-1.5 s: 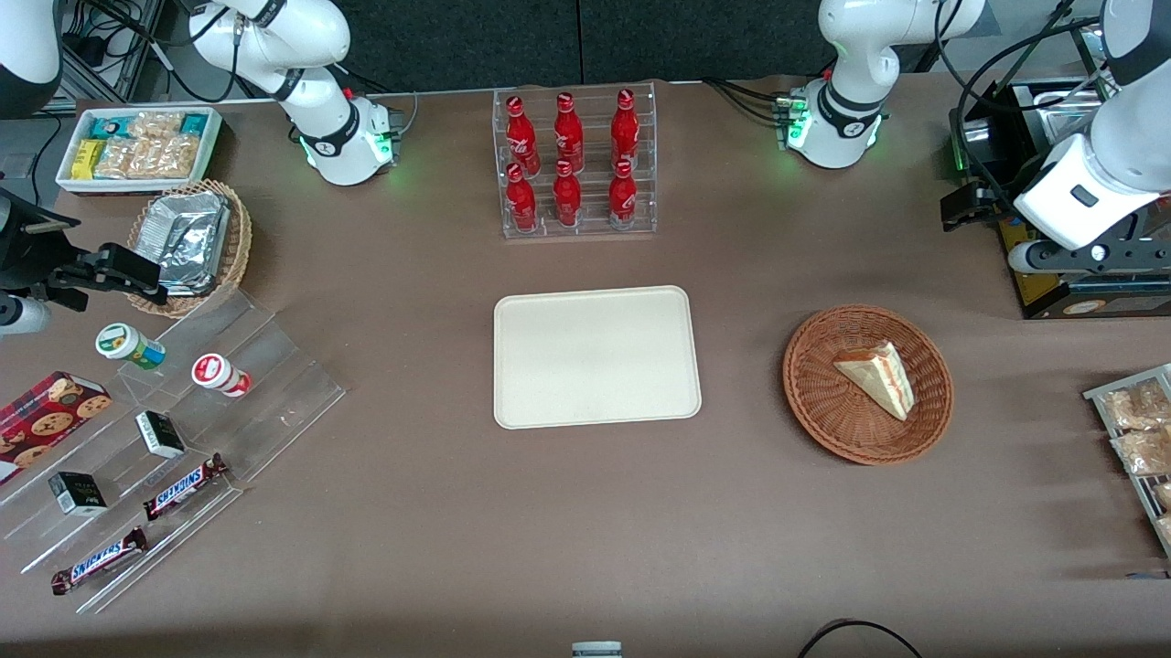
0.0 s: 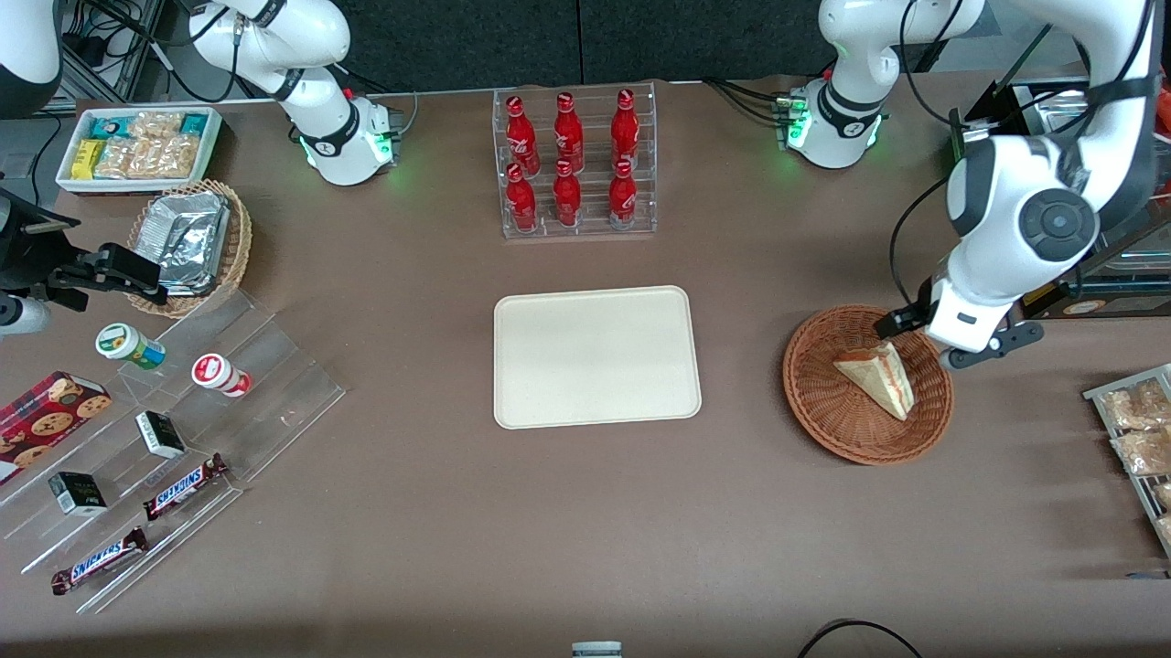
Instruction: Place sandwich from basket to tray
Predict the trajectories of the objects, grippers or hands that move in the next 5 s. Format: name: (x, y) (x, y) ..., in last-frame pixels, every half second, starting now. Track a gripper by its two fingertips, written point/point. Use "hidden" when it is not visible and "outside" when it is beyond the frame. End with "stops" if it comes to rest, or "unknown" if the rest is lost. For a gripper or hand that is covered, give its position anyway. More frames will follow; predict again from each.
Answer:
triangular sandwich: (880, 377) (881, 377) (882, 380) (882, 380) (884, 379) (828, 371) (744, 361) (657, 359) (612, 361) (599, 357) (602, 355)
gripper: (887, 333)/(939, 313) (874, 360)/(921, 339) (870, 377)/(911, 352) (867, 372)/(903, 346) (880, 369)/(892, 358) (872, 359)/(879, 354) (757, 330)/(765, 327) (653, 320)/(662, 319) (607, 328)/(615, 328) stops

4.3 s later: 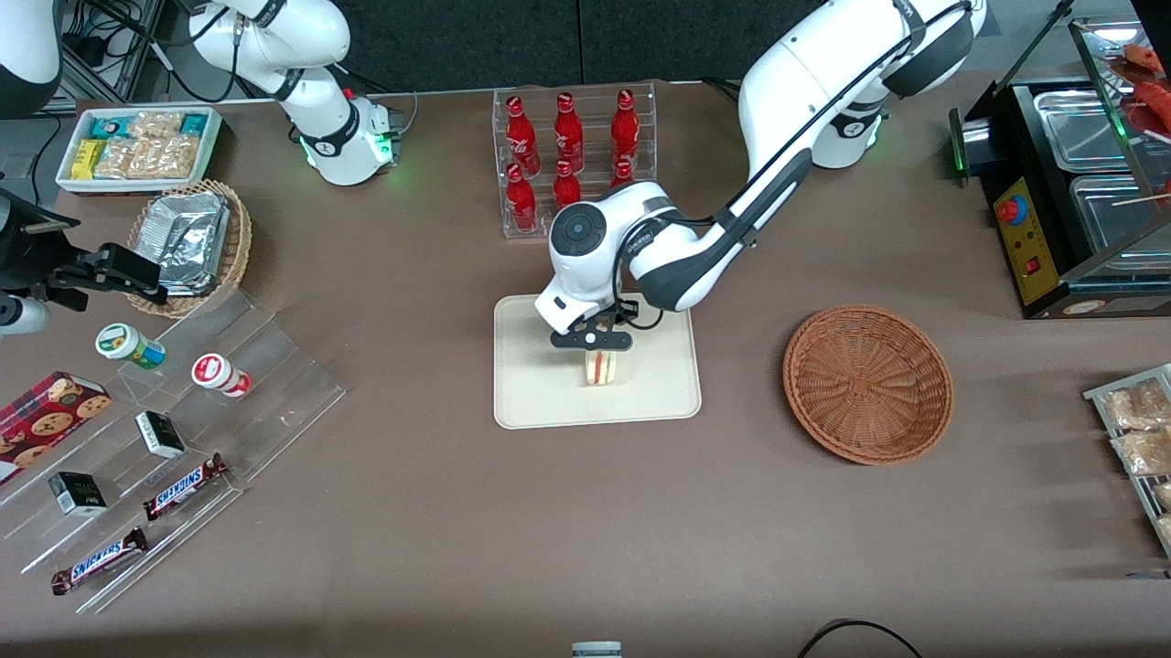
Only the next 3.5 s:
gripper: (600, 327)/(608, 327) (607, 331)/(615, 331) (602, 334)/(617, 334) (584, 334)/(631, 334) (582, 337)/(631, 334) (637, 357)/(691, 344) (763, 363)/(824, 349) (848, 342)/(914, 332)

